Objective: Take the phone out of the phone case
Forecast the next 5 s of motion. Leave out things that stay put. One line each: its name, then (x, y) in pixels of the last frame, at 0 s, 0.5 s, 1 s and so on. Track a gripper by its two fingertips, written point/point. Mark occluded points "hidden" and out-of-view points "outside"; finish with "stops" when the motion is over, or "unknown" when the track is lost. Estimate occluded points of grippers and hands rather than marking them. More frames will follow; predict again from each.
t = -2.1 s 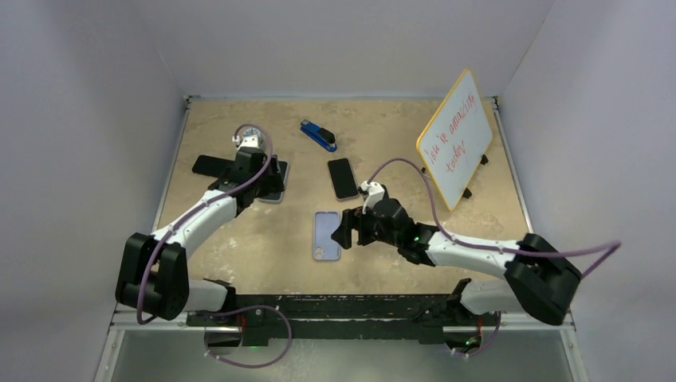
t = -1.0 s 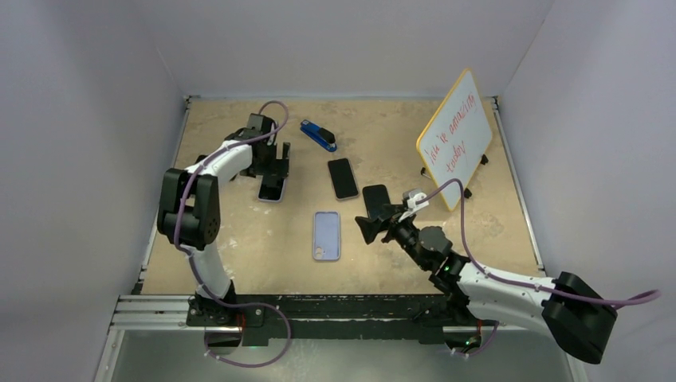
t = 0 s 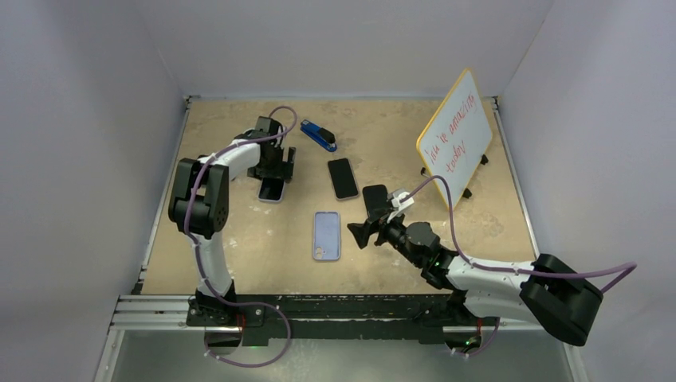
phone in lilac case: (274, 181) (282, 193) (291, 199) (294, 197) (295, 199) (302, 204) (314, 203) (323, 195) (321, 197) (322, 202) (322, 202)
robot's left gripper: (263, 178)/(288, 181) (275, 191)/(296, 189) (281, 195)/(300, 189) (287, 198)/(303, 193) (288, 198)/(303, 194) (291, 201)/(306, 198) (296, 189)/(309, 191) (308, 191)/(316, 196) (320, 196)/(322, 198) stops
robot's right gripper: (349, 224)/(372, 210) (346, 224)/(367, 210) (333, 229)/(352, 217) (301, 230)/(321, 219) (293, 221)/(305, 215) (303, 217)/(304, 217) (324, 217)/(326, 216) (329, 210)/(330, 210) (326, 214)/(326, 213) (322, 219)/(325, 213) (322, 234)/(328, 216)

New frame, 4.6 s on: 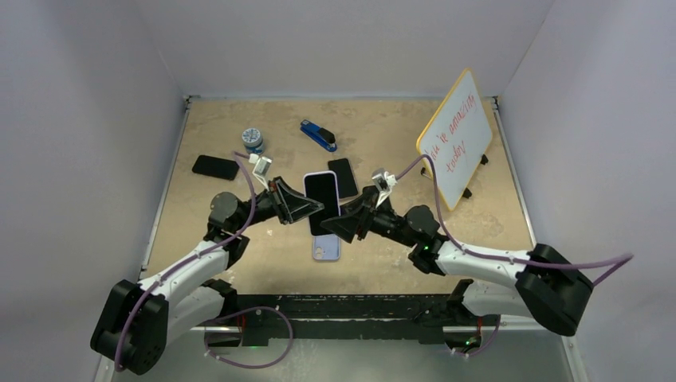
phone in lilac case: (322, 204) (322, 202) (321, 201) (321, 201) (324, 203) (322, 201) (323, 201) (322, 199) (321, 196) (321, 193) (320, 190)
robot's left gripper: (322, 202)/(323, 203) (323, 198)/(324, 200) (321, 198)/(321, 200) (321, 200)/(321, 202) (323, 203)/(323, 205) (321, 199)/(322, 201) (323, 199)/(323, 200) (323, 194)/(324, 195) (321, 192)/(321, 193) stops
robot's right gripper: (321, 223)/(326, 212) (321, 237)/(325, 219) (326, 240)/(326, 225) (329, 235)/(328, 227) (330, 234)/(330, 231) (328, 230)/(327, 227) (327, 231)/(327, 228) (322, 227)/(322, 226) (325, 224)/(326, 215) (326, 232)/(326, 217) (322, 226)/(322, 213)

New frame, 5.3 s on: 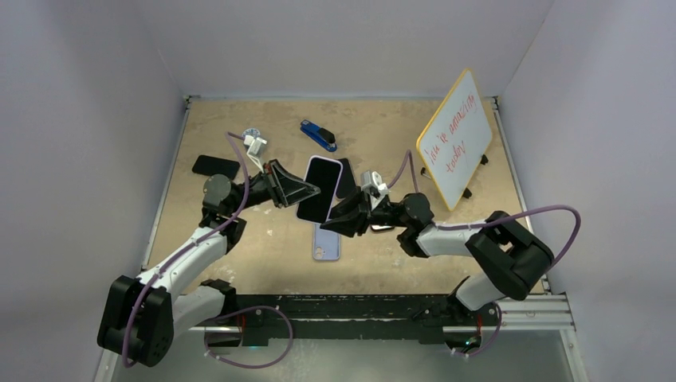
phone in lilac case: (319, 189) (318, 188) (317, 188) (315, 185) (318, 187) (319, 185) (321, 183) (319, 184) (313, 189) (304, 185) (302, 180)
robot's left gripper: (319, 187)/(319, 188) (320, 189)/(320, 190) (318, 186)/(318, 188) (316, 185)/(316, 186) (319, 188)/(319, 189) (321, 185)/(322, 187) (325, 187)/(325, 189) (323, 183)/(324, 184) (317, 191)/(318, 190) (302, 182)/(302, 182) (301, 179)/(301, 178)
robot's right gripper: (320, 224)/(319, 216) (319, 224)/(319, 221) (320, 218)/(320, 216) (323, 213)/(323, 211) (324, 213)/(324, 212) (326, 211)/(326, 210) (329, 207)/(329, 207) (332, 208)/(332, 207) (326, 210)/(331, 202) (318, 212)/(328, 204) (307, 214)/(316, 206)

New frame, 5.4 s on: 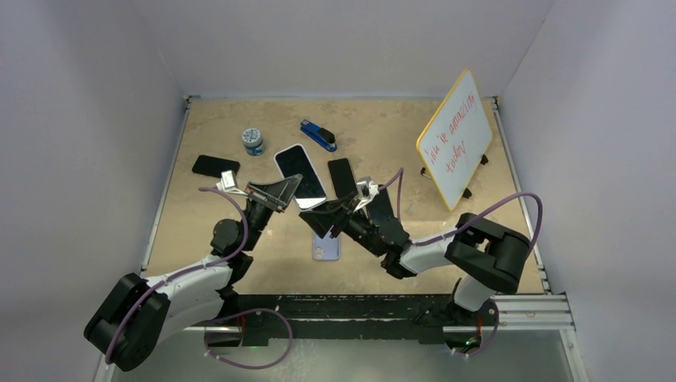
phone in lilac case: (300, 176) (301, 177) (302, 178) (302, 179) (310, 189) (314, 191) (316, 190) (314, 189) (314, 191) (316, 194) (314, 199)
robot's left gripper: (300, 175)/(300, 174) (301, 175)/(301, 174) (302, 176)/(302, 175) (303, 176)/(302, 176) (309, 186)/(309, 184) (316, 190)/(316, 190) (315, 186)/(315, 186) (313, 185)/(313, 184) (315, 190)/(315, 190) (317, 193)/(317, 192) (317, 200)/(316, 200)
robot's right gripper: (301, 212)/(309, 204) (299, 215)/(307, 207) (299, 213)/(307, 204) (300, 211)/(306, 205) (315, 208)/(315, 208) (322, 217)/(329, 210) (311, 228)/(317, 215) (307, 221)/(311, 211) (310, 224)/(313, 216) (314, 225)/(316, 218) (325, 208)/(325, 208)

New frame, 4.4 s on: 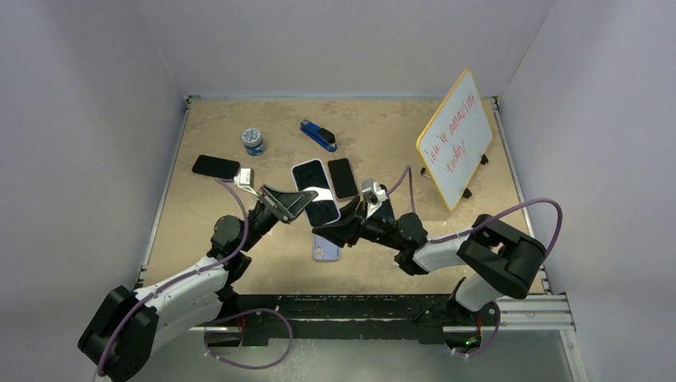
robot's right gripper: (314, 225)/(316, 217) (325, 208)/(325, 208) (326, 224)/(329, 213) (325, 232)/(325, 217) (323, 230)/(322, 222) (321, 227)/(320, 219) (319, 227)/(319, 220) (318, 222)/(318, 218) (317, 218)/(317, 215) stops

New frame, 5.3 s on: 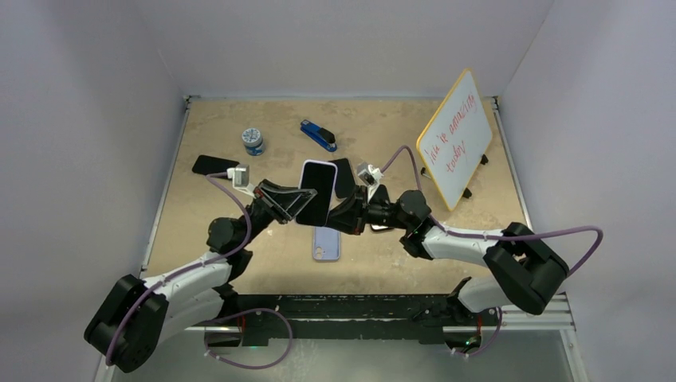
phone in lilac case: (316, 193) (321, 191) (325, 190) (318, 194) (311, 194) (311, 208) (311, 222) (306, 224) (310, 240) (308, 240) (303, 241)
robot's left gripper: (319, 193)/(320, 195) (324, 194)/(324, 195) (329, 191)/(330, 191) (319, 208)/(334, 208) (303, 208)/(325, 207) (287, 209)/(315, 208) (289, 216)/(317, 216) (291, 232)/(314, 223) (286, 239)/(306, 227) (277, 233)/(299, 220) (257, 232)/(283, 218)
robot's right gripper: (320, 217)/(320, 215) (324, 214)/(324, 213) (328, 212)/(328, 212) (327, 213)/(328, 213) (324, 212)/(325, 211) (323, 210)/(324, 210) (324, 208)/(325, 207) (316, 210)/(317, 209) (310, 218)/(311, 217) (311, 248)/(317, 230) (302, 255)/(308, 231)

